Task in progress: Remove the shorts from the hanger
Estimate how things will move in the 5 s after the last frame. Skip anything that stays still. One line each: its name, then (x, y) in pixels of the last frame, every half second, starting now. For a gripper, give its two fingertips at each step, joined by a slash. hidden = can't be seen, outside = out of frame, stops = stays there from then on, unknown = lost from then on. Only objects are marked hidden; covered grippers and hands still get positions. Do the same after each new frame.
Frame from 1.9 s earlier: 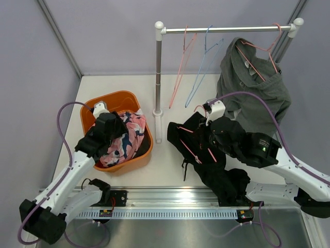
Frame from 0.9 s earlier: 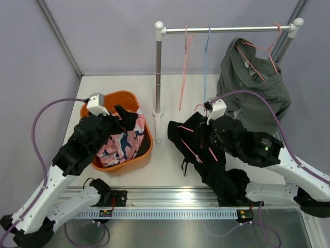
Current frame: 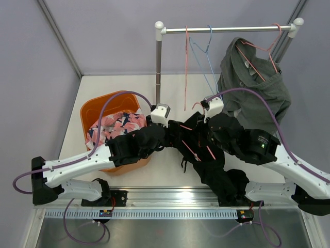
black shorts: (208, 159) (210, 159) (208, 160) (208, 163) (210, 170) (210, 176) (208, 185) (202, 193) (187, 196) (164, 182) (115, 82)
pink wire hanger: (199, 140) (200, 138) (200, 136) (201, 135) (204, 132) (210, 127) (211, 125) (211, 127) (212, 129) (213, 131) (212, 132)
robot's left gripper: (166, 129)/(183, 133) (175, 129)/(176, 129) (163, 116)/(163, 116) (172, 123)/(172, 123) (194, 158)/(194, 158) (197, 170)/(197, 170) (196, 199)/(196, 199) (189, 214)/(189, 214) (162, 202)/(162, 203) (164, 145)/(164, 146) (48, 23)/(48, 23)
robot's right gripper: (192, 131)/(192, 131) (195, 131)/(195, 131) (199, 130)/(199, 130) (201, 130)/(201, 130) (201, 124)/(201, 124) (207, 117)/(207, 117) (209, 113)/(209, 113) stops

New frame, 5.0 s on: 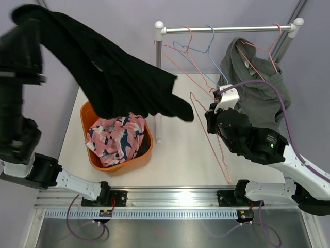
black shorts: (111, 75) (75, 106) (92, 115) (106, 122) (110, 125) (112, 136) stops
pink wire hanger: (212, 132) (212, 133) (210, 134) (209, 136) (210, 137) (222, 131) (246, 111) (250, 102) (235, 102) (238, 77) (228, 66)
robot's left gripper: (32, 18)/(32, 18) (75, 66)/(75, 66) (90, 68)/(90, 68) (75, 58)/(75, 58) (91, 78)/(91, 78) (118, 130)/(119, 129) (105, 119)/(119, 112) (104, 120)/(119, 115) (105, 132)/(121, 130) (108, 134)/(124, 133) (109, 134)/(125, 134)
robot's right gripper: (207, 113)/(207, 113) (207, 114)/(207, 114) (207, 116)/(207, 116) (200, 116)/(200, 116) (201, 119)/(201, 119) (213, 114)/(214, 114) (243, 94)/(243, 94) (255, 79)/(256, 79) (224, 82)/(225, 82) (237, 62)/(237, 62) (226, 38)/(226, 38)

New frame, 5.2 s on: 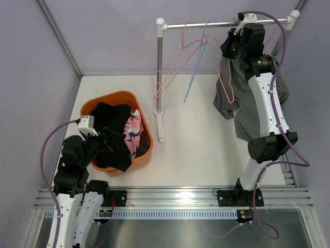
pink wire hanger: (223, 61) (222, 63) (220, 63) (219, 62) (219, 61) (221, 61) (219, 60) (224, 61) (219, 61) (215, 61) (213, 60)
grey shorts: (251, 92) (251, 93) (251, 93) (251, 93) (251, 93) (251, 92) (247, 89) (245, 87) (237, 93) (228, 125) (218, 156)
pink wire hanger: (261, 55) (262, 57) (262, 57) (262, 57) (262, 57) (263, 57) (263, 55) (262, 52) (253, 63) (241, 102) (220, 139)
robot's left gripper: (109, 134)/(125, 134) (109, 134)/(125, 134) (109, 134)/(125, 134) (109, 134)/(125, 134) (110, 134)/(126, 135) (111, 134)/(127, 136) (111, 134)/(127, 136) (111, 134)/(127, 136) (111, 134)/(127, 136) (112, 134)/(128, 136) (116, 134)/(131, 137)
robot's right gripper: (222, 48)/(222, 48) (214, 52)/(215, 52) (214, 56)/(221, 56) (228, 48)/(241, 49) (266, 43)/(280, 49) (259, 41)/(272, 46) (260, 45)/(262, 46) (261, 43)/(261, 43) (254, 45)/(254, 45) (247, 91)/(247, 91) (219, 131)/(219, 131)

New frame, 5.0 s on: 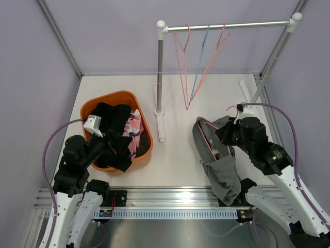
pink wire hanger: (213, 60) (219, 60) (216, 60) (217, 61) (215, 60) (217, 61) (220, 61) stops
grey shorts: (218, 158) (200, 163) (197, 164) (199, 165) (199, 165) (201, 170) (205, 189) (197, 169) (162, 143) (117, 120) (121, 123)
pink wire hanger: (219, 142) (187, 149) (188, 145) (191, 148) (192, 144) (195, 141) (198, 146) (212, 134) (216, 133) (216, 136) (218, 137)
robot's left gripper: (117, 134)/(132, 137) (133, 139)/(146, 144) (152, 132)/(169, 139) (161, 129)/(163, 130) (160, 115)/(160, 115) (161, 128)/(162, 128) (196, 185)/(196, 185) (189, 149)/(189, 149) (29, 26)/(29, 26) (105, 64)/(105, 64) (86, 59)/(86, 59)
robot's right gripper: (217, 132)/(217, 132) (182, 142)/(182, 142) (184, 137)/(184, 137) (190, 137)/(190, 137) (188, 138)/(188, 137) (196, 135)/(196, 135) (193, 131)/(193, 131) (208, 117)/(208, 117) (216, 119)/(217, 119) (212, 121)/(212, 121) (211, 121)/(211, 121)

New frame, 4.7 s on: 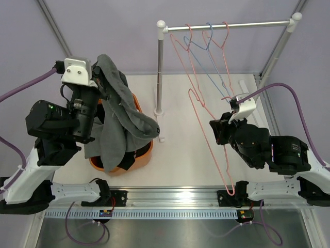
grey shorts: (119, 119) (122, 127) (124, 132) stops
pink wire hanger: (215, 136) (220, 138) (228, 132) (244, 102) (262, 80) (256, 75) (246, 74) (240, 74) (240, 66) (237, 60) (235, 54)
robot's left gripper: (101, 62)/(101, 62) (91, 89)/(92, 88) (106, 135)/(121, 127) (95, 118)/(112, 111) (104, 122)/(121, 119) (109, 133)/(125, 133) (109, 137)/(126, 137) stops
robot's right gripper: (211, 121)/(211, 121) (214, 123)/(214, 123) (218, 123)/(218, 123) (224, 83)/(224, 83) (275, 62)/(275, 62) (259, 58)/(259, 58) (245, 59)/(246, 59) (239, 60)/(239, 60) (238, 52)/(238, 52) (236, 47)/(236, 47) (236, 42)/(236, 42)

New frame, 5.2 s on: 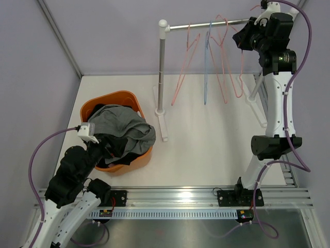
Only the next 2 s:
pink wire hanger: (234, 53) (233, 52) (234, 56) (240, 58) (238, 55)
robot's right gripper: (235, 37)/(235, 37) (231, 39)/(231, 39) (231, 45)/(233, 46) (234, 50)/(242, 51) (235, 80)/(253, 83)

